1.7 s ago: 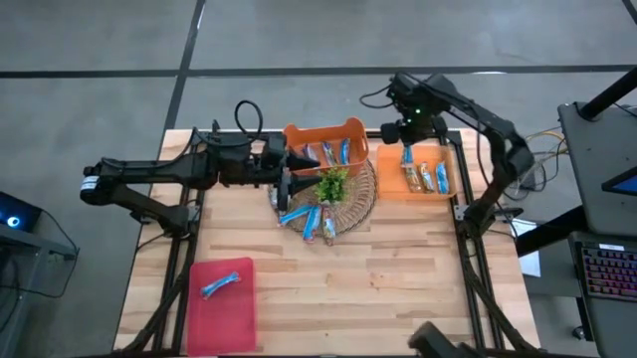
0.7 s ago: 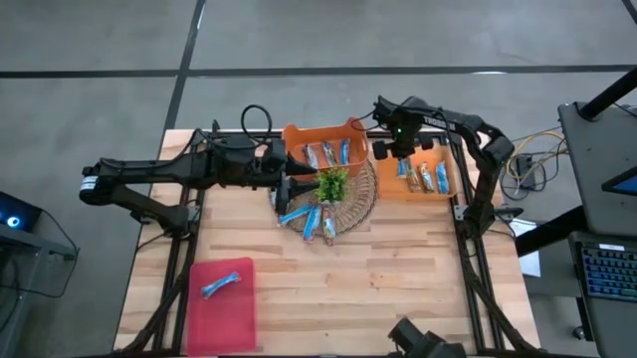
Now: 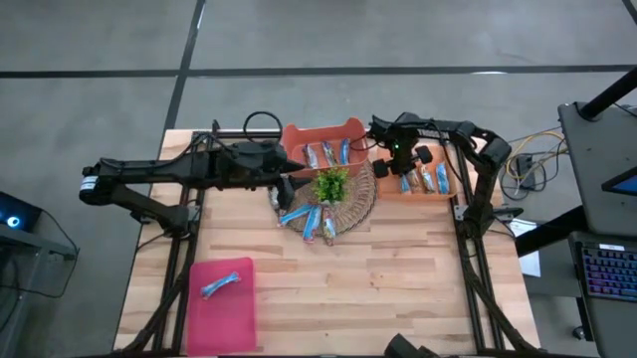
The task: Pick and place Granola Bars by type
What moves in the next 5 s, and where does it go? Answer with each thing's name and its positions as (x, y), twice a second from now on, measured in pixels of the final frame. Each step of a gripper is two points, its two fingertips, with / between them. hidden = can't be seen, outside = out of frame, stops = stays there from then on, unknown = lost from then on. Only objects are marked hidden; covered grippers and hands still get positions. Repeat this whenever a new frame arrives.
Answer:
golden granola bar: hidden hidden (289, 191) hidden hidden hidden hidden hidden hidden (320, 158) (321, 142)
robot's left gripper: (304, 166)/(309, 177) (284, 174)/(292, 182) (280, 193)/(288, 199) (285, 196)/(294, 201) (282, 199)/(292, 204) (284, 202)/(292, 206) (286, 204)/(286, 204) (286, 202)/(286, 202) (294, 194)/(294, 194) (310, 170)/(310, 170) (316, 147)/(316, 147)
robot's right gripper: (401, 176)/(402, 175) (394, 160)/(403, 156) (379, 144)/(388, 139) (377, 141)/(385, 136) (378, 141)/(385, 135) (378, 142)/(385, 135) (378, 137)/(385, 130) (377, 133)/(385, 126) (367, 139)/(372, 131) (345, 140)/(347, 127) (339, 143)/(343, 125)

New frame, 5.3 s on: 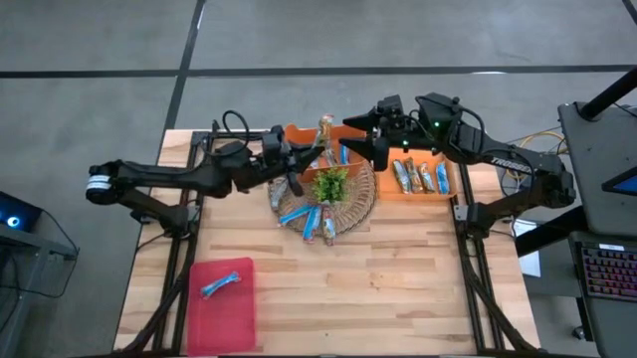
golden granola bar: (321, 132) (337, 130) (341, 131) (342, 130) (347, 132) (381, 129) (405, 137) (408, 154) (399, 163) (393, 173) (390, 178)
robot's left gripper: (322, 146)/(322, 146) (339, 146)/(339, 146) (340, 146)/(340, 146) (340, 149)/(340, 149) (334, 142)/(337, 150) (314, 135)/(319, 147) (312, 143)/(318, 155) (312, 145)/(318, 157) (309, 146)/(314, 157) stops
robot's right gripper: (339, 140)/(342, 123) (336, 144)/(340, 127) (333, 145)/(336, 132) (334, 142)/(334, 139) (338, 142)/(338, 142) (373, 134)/(374, 134) (412, 137)/(412, 137) (404, 148)/(404, 148) (393, 158)/(394, 158) (388, 174)/(388, 174) (382, 179)/(386, 178)

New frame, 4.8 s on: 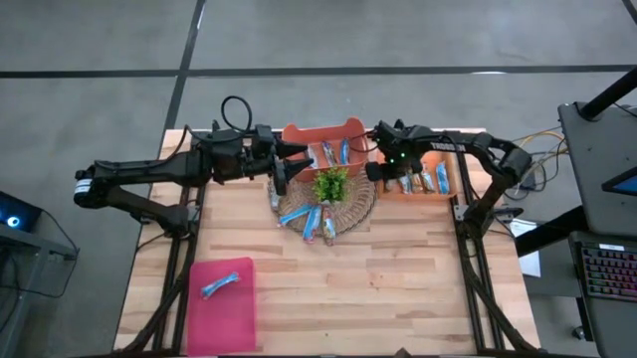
robot's left gripper: (307, 147)/(311, 158) (306, 149)/(311, 160) (305, 150)/(310, 161) (305, 153)/(309, 164) (304, 150)/(309, 161) (304, 152)/(309, 162) (304, 157)/(310, 166) (301, 151)/(308, 160) (282, 150)/(293, 157) (293, 164)/(304, 172) (280, 169)/(296, 176)
robot's right gripper: (384, 180)/(385, 179) (377, 170)/(385, 167) (377, 158)/(385, 154) (384, 158)/(389, 149) (403, 186)/(404, 176) (410, 204)/(408, 192) (405, 201)/(406, 191) (402, 200)/(403, 190) stops

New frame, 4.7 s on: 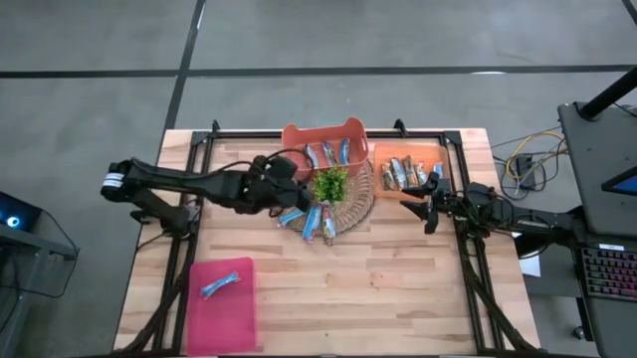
silver granola bar: hidden hidden hidden hidden hidden hidden hidden hidden (268, 240) (253, 263) (239, 287)
robot's left gripper: (295, 167)/(307, 176) (280, 171)/(299, 178) (271, 183)/(288, 189) (268, 193)/(285, 198) (268, 196)/(285, 200) (271, 199)/(276, 200) (271, 197)/(272, 197) (260, 200)/(261, 201) (257, 243)/(257, 244) (238, 280)/(238, 281) (225, 298)/(225, 299)

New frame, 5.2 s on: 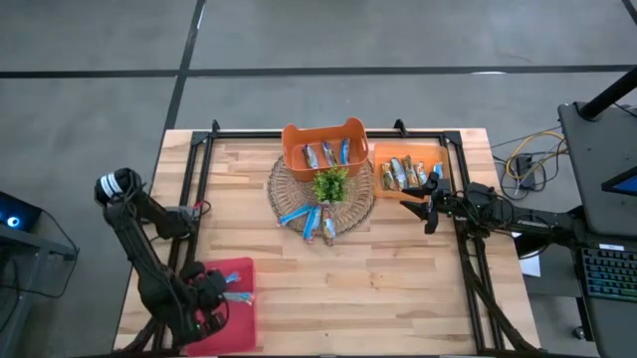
silver granola bar: (233, 296) (226, 292) (225, 289) stops
robot's left gripper: (220, 300)/(221, 300) (214, 296)/(214, 297) (212, 290)/(214, 293) (213, 287)/(220, 299) (206, 278)/(216, 299) (237, 242)/(249, 263) (280, 208)/(290, 229) (288, 197)/(298, 216) (285, 206)/(295, 224) (285, 210)/(294, 227) (289, 216)/(293, 222)

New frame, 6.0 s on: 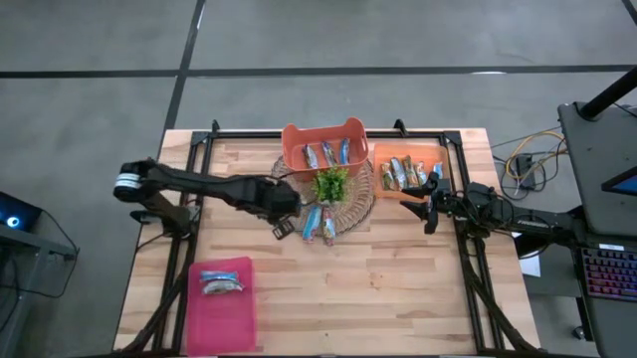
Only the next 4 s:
blue granola bar: hidden (269, 247) (262, 259) (250, 278) (238, 298) (232, 299) (228, 298) stops
robot's left gripper: (279, 209)/(279, 209) (266, 230)/(266, 230) (247, 276)/(247, 276) (225, 304)/(225, 304) (225, 306)/(225, 306) (217, 305)/(217, 305) (217, 305)/(217, 305) (211, 299)/(212, 301) (213, 295)/(215, 307)

